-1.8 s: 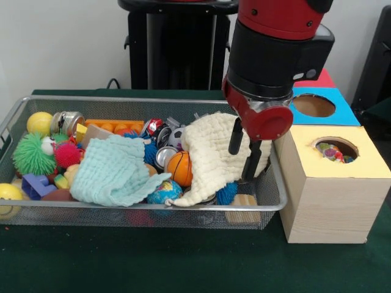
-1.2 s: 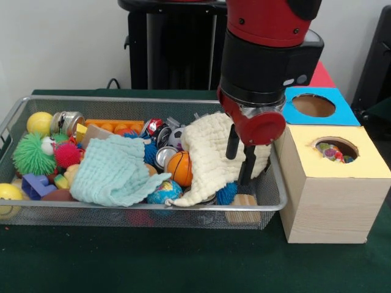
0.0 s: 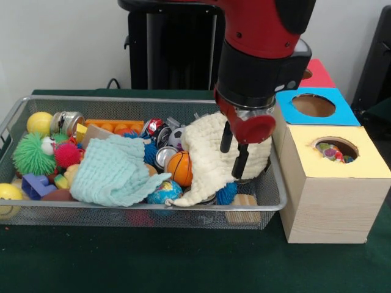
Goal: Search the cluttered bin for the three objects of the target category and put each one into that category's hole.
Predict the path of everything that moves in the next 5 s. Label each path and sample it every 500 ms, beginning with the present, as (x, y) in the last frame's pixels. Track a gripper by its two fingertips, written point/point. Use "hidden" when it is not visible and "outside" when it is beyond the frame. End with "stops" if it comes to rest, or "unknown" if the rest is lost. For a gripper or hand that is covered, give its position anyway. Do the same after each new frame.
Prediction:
cream cloth: (221, 155) (221, 155) (221, 156) (220, 153) (220, 152) (221, 153) (221, 152) (220, 149) (207, 137) (190, 112) (192, 84)
small orange basketball: (183, 168) (183, 168) (183, 168) (177, 165) stops
gripper: (232, 167)/(222, 148) (227, 191)/(217, 173) (220, 197)/(211, 180) (210, 186)/(202, 170) (207, 170)/(207, 170) (216, 168)/(216, 168) (218, 161)/(218, 161) (208, 151)/(208, 151) (195, 103)/(195, 103) (185, 36)/(185, 36) outside

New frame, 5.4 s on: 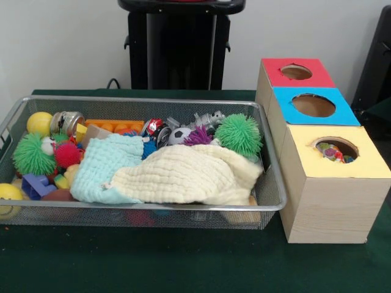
gripper: outside outside outside outside outside (146, 1)/(146, 1) (154, 41)/(154, 41) (157, 83)/(157, 83) (165, 107)/(165, 107) (160, 146)/(160, 146) (162, 159)/(162, 159)

